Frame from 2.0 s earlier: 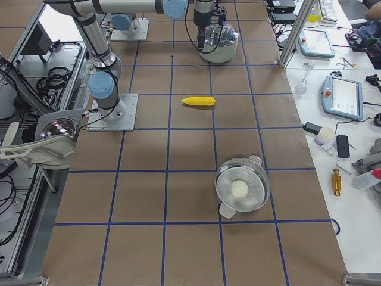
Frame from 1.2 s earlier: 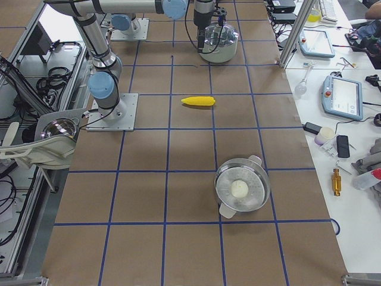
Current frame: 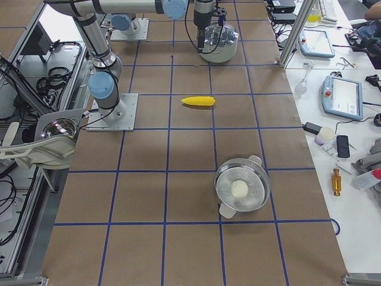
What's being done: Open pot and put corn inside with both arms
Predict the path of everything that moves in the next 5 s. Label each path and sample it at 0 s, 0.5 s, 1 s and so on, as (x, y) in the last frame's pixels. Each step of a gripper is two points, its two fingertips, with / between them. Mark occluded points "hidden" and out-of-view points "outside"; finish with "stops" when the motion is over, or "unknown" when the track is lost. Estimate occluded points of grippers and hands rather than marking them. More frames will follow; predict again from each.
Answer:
glass pot lid: (218, 33) (218, 33) (218, 33) (218, 33) (218, 33) (218, 33) (218, 33) (219, 29) (220, 13) (219, 0) (212, 1)
left gripper: (200, 52)/(201, 46) (200, 53)/(201, 47) (200, 53)/(201, 47) (201, 56)/(202, 50) (203, 61)/(204, 55) (205, 71)/(206, 65) (206, 90)/(206, 83) (204, 102)/(204, 96) (203, 104)/(203, 98) (203, 105)/(203, 99) (209, 102)/(209, 96)

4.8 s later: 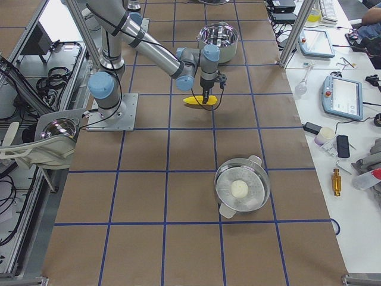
yellow corn cob: (201, 100) (212, 83) (221, 49) (228, 29) (226, 27) (223, 31) (221, 36) (219, 41) (218, 44) stops
glass pot lid: (214, 0) (211, 4) (211, 9) (211, 14) (211, 17) stops
left gripper: (205, 104)/(205, 98) (216, 86)/(216, 80) (226, 53)/(226, 47) (232, 32)/(231, 27) (230, 30)/(229, 25) (227, 32)/(227, 27) (227, 32)/(227, 26) (226, 31)/(226, 26) (223, 34)/(223, 28) (215, 42)/(215, 36) (207, 49)/(207, 44)
right gripper: outside outside (215, 7)/(215, 4) (215, 12)/(215, 8) (215, 14)/(215, 11) (214, 16)/(214, 12) outside outside outside outside outside

